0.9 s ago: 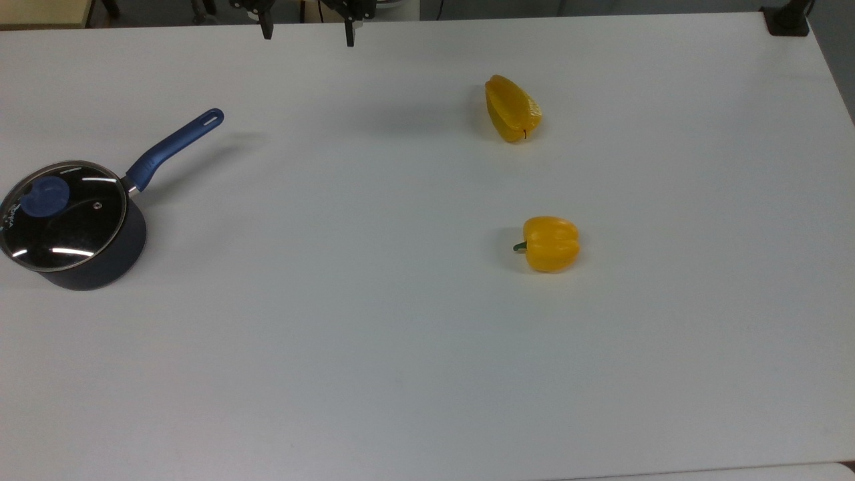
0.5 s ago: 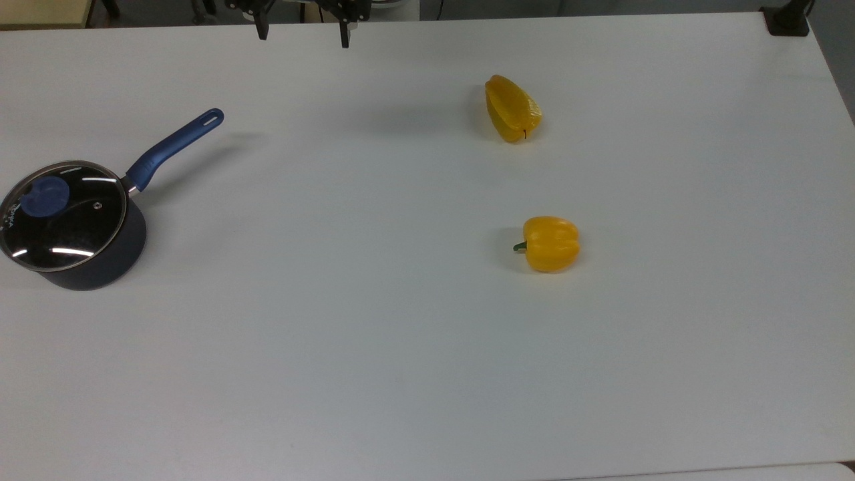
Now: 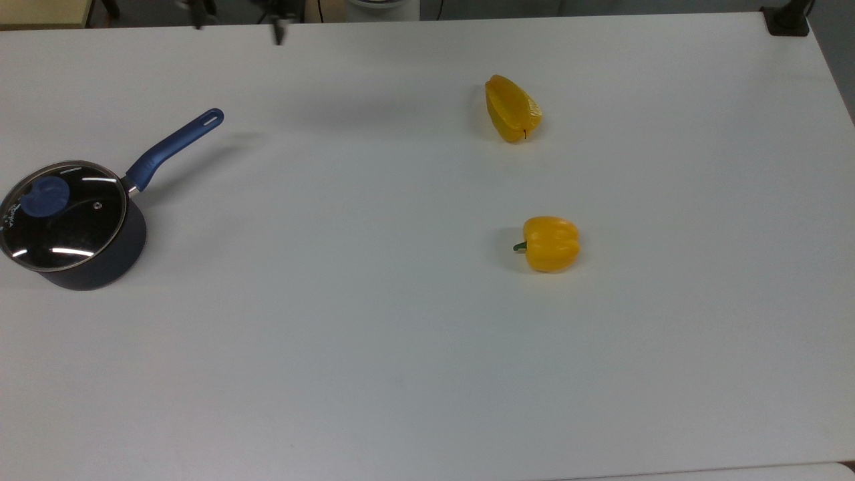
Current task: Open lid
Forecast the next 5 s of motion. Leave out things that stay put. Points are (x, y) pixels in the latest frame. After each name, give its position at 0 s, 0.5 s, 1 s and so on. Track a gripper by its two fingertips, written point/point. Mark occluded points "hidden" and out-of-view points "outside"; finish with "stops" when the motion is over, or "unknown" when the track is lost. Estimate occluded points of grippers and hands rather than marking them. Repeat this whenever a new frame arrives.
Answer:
glass lid with blue knob: (63, 216) (63, 216) (63, 216) (63, 216) (63, 216) (61, 217) (53, 212) (82, 219) (232, 250) (344, 260) (389, 269)
gripper: (199, 26)/(272, 41) (56, 53)/(120, 82) (6, 136)/(59, 168) (4, 168)/(54, 200) (20, 179)/(70, 210) (28, 190)/(62, 210) (14, 184)/(48, 205) (44, 188)/(82, 207) (208, 227)/(246, 246) (327, 238)/(364, 253) (370, 251)/(407, 263)

